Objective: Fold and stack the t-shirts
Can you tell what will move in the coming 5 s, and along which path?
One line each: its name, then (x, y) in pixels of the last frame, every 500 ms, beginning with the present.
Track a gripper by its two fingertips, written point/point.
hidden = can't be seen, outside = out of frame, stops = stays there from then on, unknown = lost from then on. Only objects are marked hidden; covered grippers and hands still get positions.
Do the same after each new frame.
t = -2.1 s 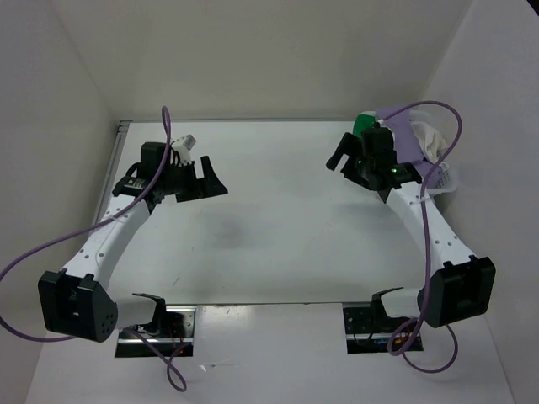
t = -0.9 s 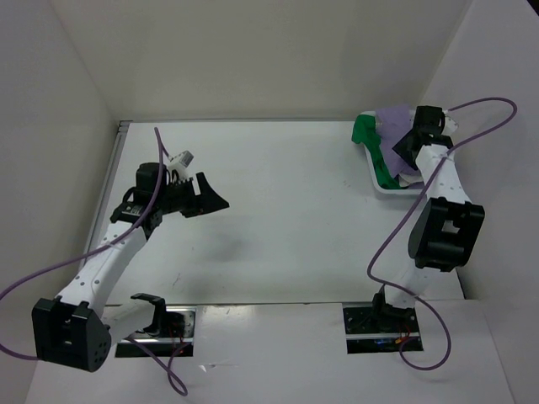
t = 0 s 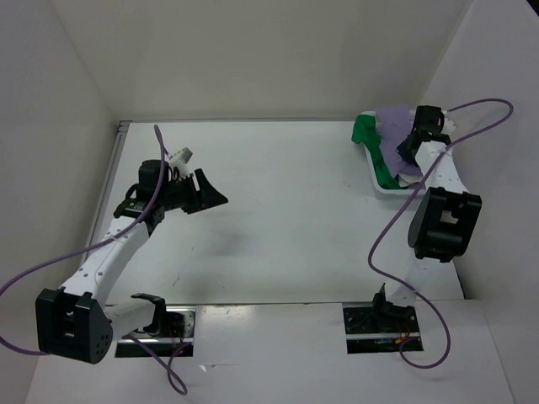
purple t-shirt: (399, 143) (392, 124) (310, 167) (273, 198) (268, 192) (268, 192) (268, 193) (267, 197) (271, 199) (276, 201) (273, 180)
white t-shirt: (424, 150) (410, 169) (399, 179) stops
robot's left gripper: (215, 203)/(227, 199) (216, 191)/(228, 184) (183, 174)/(194, 162) (187, 179)/(200, 172) (223, 231)/(235, 227) (224, 258)/(239, 250) (236, 260)/(241, 257) (221, 239)/(221, 239) (208, 243)/(221, 233) (236, 238)/(245, 233) (196, 177)/(196, 177)
robot's right gripper: (406, 157)/(406, 157) (410, 74)/(410, 74) (335, 58)/(335, 58) (264, 157)/(274, 164) (293, 190)/(300, 193) (291, 214)/(300, 218) (290, 219)/(290, 219) (281, 186)/(281, 186) (271, 96)/(271, 96) (293, 112)/(293, 112) (300, 107)/(300, 107)

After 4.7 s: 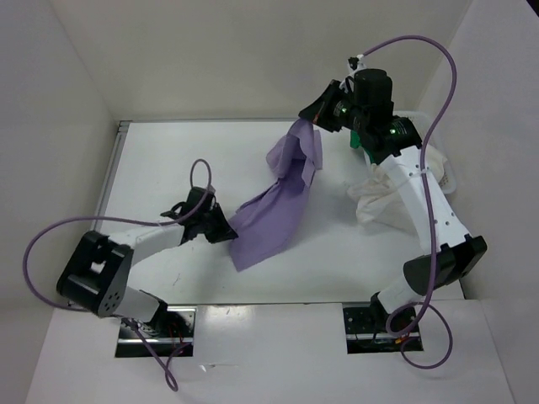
purple t-shirt: (278, 202) (269, 162) (253, 167) (242, 142) (241, 134) (244, 175) stops
robot's left gripper: (235, 234)/(235, 234) (165, 151)/(165, 151) (157, 122)/(157, 122) (162, 90)/(162, 90) (162, 152)/(163, 150) (154, 179)/(166, 166) (165, 224)/(171, 216) (161, 235)/(167, 224) (163, 227)/(164, 223) (162, 222)/(162, 222) (161, 220)/(161, 220)
robot's right gripper: (301, 113)/(301, 113) (316, 70)/(316, 70) (331, 57)/(331, 57) (308, 40)/(308, 40) (313, 170)/(313, 170) (328, 196)/(332, 200) (310, 223)/(310, 223) (307, 223)/(309, 224) (298, 221)/(302, 222) (299, 216)/(306, 218) (301, 223)/(309, 225)

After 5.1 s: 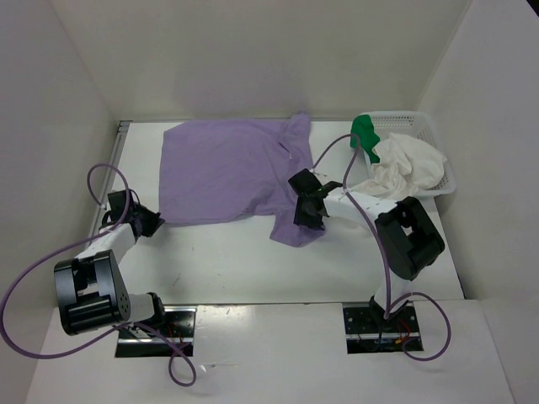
purple t-shirt: (244, 175) (242, 169) (238, 163) (253, 144) (249, 183) (237, 145) (251, 112) (248, 175) (248, 181) (248, 174) (246, 169)
robot's left gripper: (162, 220)/(162, 220) (162, 216)/(162, 216) (154, 177)/(154, 177) (90, 69)/(90, 69) (116, 100)/(116, 100) (113, 70)/(113, 70) (117, 102)/(117, 102) (147, 193)/(147, 193) (144, 214)/(144, 214) (149, 207)/(149, 207) (147, 194)/(147, 194)
robot's right gripper: (300, 224)/(309, 225) (305, 223)/(305, 223) (330, 166)/(330, 166) (424, 50)/(424, 50) (339, 43)/(339, 43) (332, 34)/(332, 34) (346, 83)/(346, 83) (333, 209)/(333, 209) (331, 228)/(331, 228) (330, 186)/(330, 186) (332, 156)/(332, 156)

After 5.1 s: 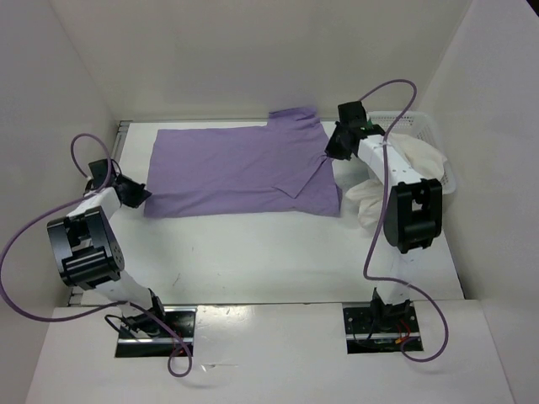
purple t-shirt: (246, 168) (244, 165) (244, 165) (244, 165) (244, 165) (244, 165) (245, 167) (250, 187) stops
robot's left gripper: (149, 193)/(149, 193) (153, 192)/(153, 192) (147, 192)/(152, 182) (148, 199)/(150, 194) (154, 220)/(157, 213) (155, 210)/(155, 210) (152, 211)/(152, 211) (142, 244)/(147, 231) (162, 206)/(162, 206) (214, 219)/(214, 219) (205, 224)/(205, 224)
robot's right gripper: (330, 155)/(330, 155) (321, 142)/(321, 142) (319, 140)/(323, 142) (322, 162)/(322, 162) (315, 198)/(321, 202) (315, 199)/(323, 206) (319, 201)/(319, 201) (329, 226)/(332, 228) (320, 215)/(320, 215) (298, 217)/(303, 219) (297, 210)/(303, 213)

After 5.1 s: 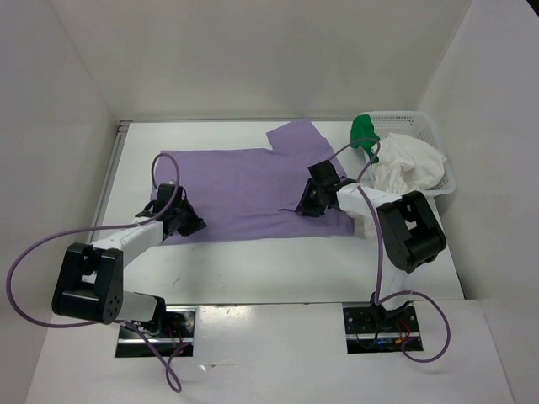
robot's left gripper: (205, 224)/(205, 224) (200, 223)/(200, 223) (198, 223)/(198, 223) (196, 209)/(196, 209) (196, 200)/(197, 199) (162, 183)/(167, 178) (154, 162)/(160, 155) (153, 153)/(158, 148) (154, 158)/(160, 153) (158, 156)/(159, 156) (160, 157)/(163, 155)
robot's right gripper: (298, 210)/(303, 213) (297, 207)/(299, 208) (283, 187)/(285, 188) (286, 185)/(287, 186) (264, 225)/(264, 225) (256, 233)/(256, 233) (261, 239)/(261, 239) (266, 200)/(268, 200) (282, 159)/(286, 161) (290, 137)/(297, 140) (304, 125)/(314, 130)

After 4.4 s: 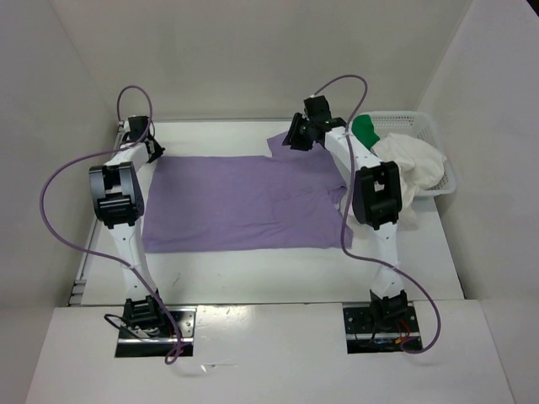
robot's right gripper: (284, 144)/(291, 147) (302, 124)/(312, 129) (304, 127)/(315, 134) (308, 123)/(318, 131) (302, 126)/(307, 131) (305, 131)/(305, 131) (303, 131)/(303, 131) (304, 129)/(304, 129) (305, 127)/(305, 127) (316, 141)/(316, 141) (324, 161)/(324, 161)

